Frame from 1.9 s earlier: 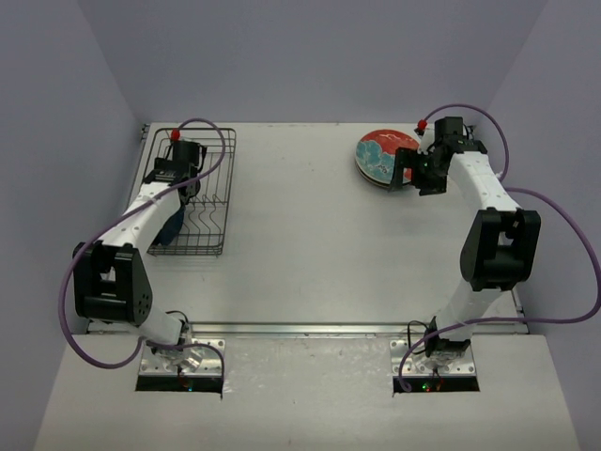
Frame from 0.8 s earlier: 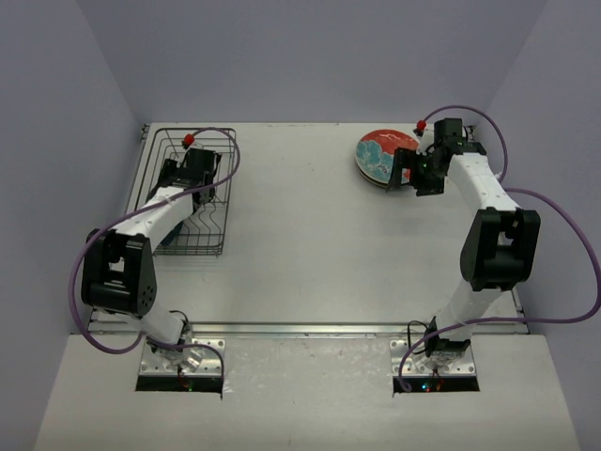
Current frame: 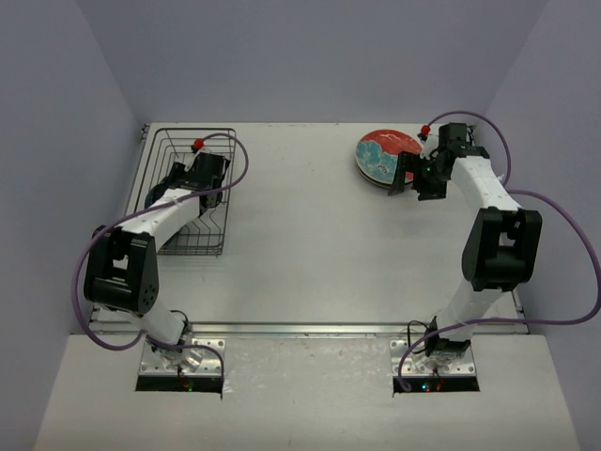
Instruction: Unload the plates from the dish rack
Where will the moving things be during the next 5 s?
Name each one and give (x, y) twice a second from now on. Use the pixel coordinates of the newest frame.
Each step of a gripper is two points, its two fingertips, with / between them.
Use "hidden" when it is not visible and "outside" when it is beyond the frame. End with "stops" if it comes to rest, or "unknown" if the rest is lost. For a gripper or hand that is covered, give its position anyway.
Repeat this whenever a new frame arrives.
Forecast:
dark blue leaf-shaped plate: (172, 212) (172, 212) (171, 211) (170, 203) (178, 170) (214, 176) (262, 227) (270, 236) (292, 235) (338, 230) (376, 224)
robot's left gripper: (159, 194)/(168, 198) (155, 196)/(163, 199) (157, 193)/(158, 194) (166, 188)/(166, 188) (168, 170)/(169, 170) (193, 147)/(194, 147) (249, 209)/(249, 209) (257, 215)/(257, 216) (260, 216)/(260, 217) (246, 198)/(270, 215) (240, 189)/(267, 205)
robot's right gripper: (389, 193)/(416, 198) (389, 193)/(416, 198) (389, 193)/(415, 198) (388, 193)/(414, 198) (386, 193)/(412, 198) (370, 183)/(392, 184) (329, 204)/(345, 192) (311, 231)/(322, 224) (300, 226)/(301, 225) (350, 229)/(350, 229) (418, 245)/(418, 245)

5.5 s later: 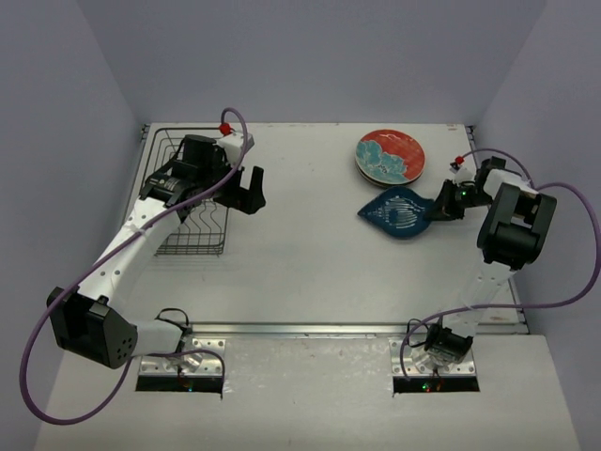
dark blue leaf-shaped plate: hidden hidden hidden hidden hidden (156, 203) (160, 188) (174, 165) (260, 222) (277, 245) (280, 249)
robot's left gripper: (236, 187)/(263, 202) (229, 185)/(258, 199) (168, 179)/(201, 186) (141, 188)/(163, 197) (139, 194)/(149, 198) (144, 194)/(145, 195) (142, 185)/(143, 186) (164, 153)/(165, 153) (243, 192)/(243, 193) (267, 222)/(267, 222) (270, 226)/(270, 227)
robot's right gripper: (423, 218)/(423, 218) (414, 221)/(420, 227) (410, 200)/(432, 204) (397, 189)/(426, 186) (395, 197)/(423, 195) (394, 197)/(422, 196) (390, 197)/(418, 196) (388, 195)/(416, 192) (363, 194)/(383, 182) (328, 234)/(337, 221) (309, 241)/(316, 233)

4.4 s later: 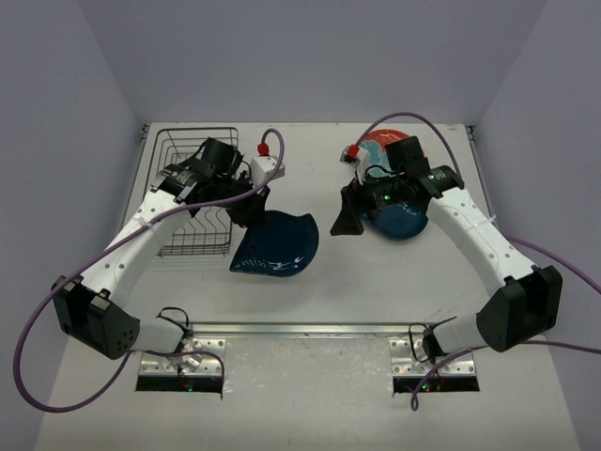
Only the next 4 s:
dark blue leaf-shaped plate: (276, 244) (279, 248) (291, 243) (352, 221) (395, 207) (398, 209) (397, 211) stops
robot's left gripper: (266, 220)/(266, 221) (269, 226)/(269, 226) (268, 221)/(273, 228) (244, 187)/(270, 206) (239, 186)/(266, 203) (241, 187)/(267, 204) (241, 187)/(267, 204) (241, 187)/(267, 204) (236, 186)/(264, 202)
robot's right gripper: (331, 231)/(341, 216) (313, 240)/(321, 232) (310, 233)/(310, 233) (382, 218)/(382, 218) (427, 218)/(427, 218) (432, 210)/(432, 210) (430, 213)/(430, 213) (427, 215)/(429, 215) (419, 199)/(440, 203)

